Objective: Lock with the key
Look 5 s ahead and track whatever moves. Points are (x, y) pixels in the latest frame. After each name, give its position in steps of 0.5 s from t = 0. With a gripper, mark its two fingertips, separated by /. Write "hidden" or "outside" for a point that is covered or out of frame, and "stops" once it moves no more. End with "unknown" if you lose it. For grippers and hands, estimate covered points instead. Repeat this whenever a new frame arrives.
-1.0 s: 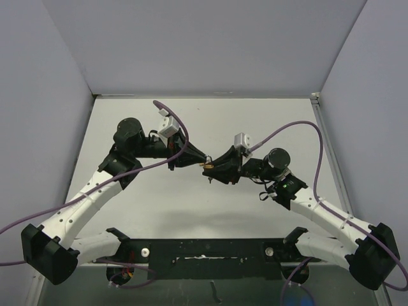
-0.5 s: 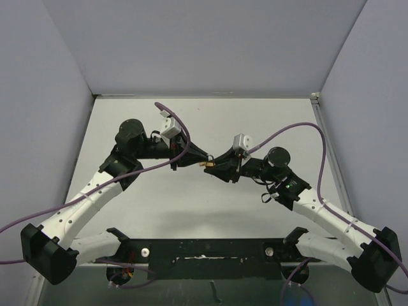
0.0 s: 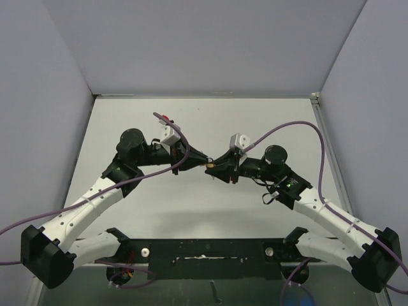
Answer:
brass padlock: (210, 163) (211, 162) (207, 160) (202, 158) (202, 157) (203, 156) (199, 152) (188, 139) (176, 161) (174, 171) (175, 170)
small silver keys: (212, 175) (213, 174) (208, 171) (205, 169) (205, 169) (205, 169) (204, 170) (205, 175) (194, 165) (185, 163) (185, 168)
robot's left gripper: (209, 160)/(209, 162) (210, 157)/(210, 159) (204, 157)/(204, 159) (198, 150)/(199, 152) (198, 149)/(199, 151) (199, 150)/(199, 152) (196, 146)/(197, 148) (178, 127)/(180, 128) (172, 157)/(174, 158) (168, 167)/(170, 167) (170, 163)/(172, 163)
robot's right gripper: (206, 168)/(207, 164) (206, 166)/(207, 161) (208, 164)/(216, 145) (208, 170)/(215, 156) (201, 172)/(207, 159) (202, 165)/(204, 162) (200, 165)/(201, 163) (201, 174)/(202, 172) (195, 159)/(196, 158) (183, 163)/(185, 162) (185, 167)/(186, 166)

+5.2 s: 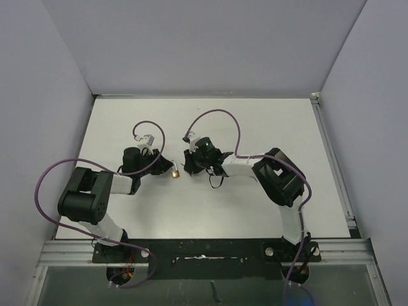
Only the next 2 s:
robot's left gripper: (169, 163)/(172, 163) (166, 163)/(173, 162) (154, 153)/(172, 154) (137, 154)/(158, 152) (126, 153)/(148, 148)
robot's right gripper: (185, 169)/(187, 168) (181, 169)/(186, 166) (187, 148)/(202, 140) (244, 138)/(267, 139) (298, 141)/(319, 154)

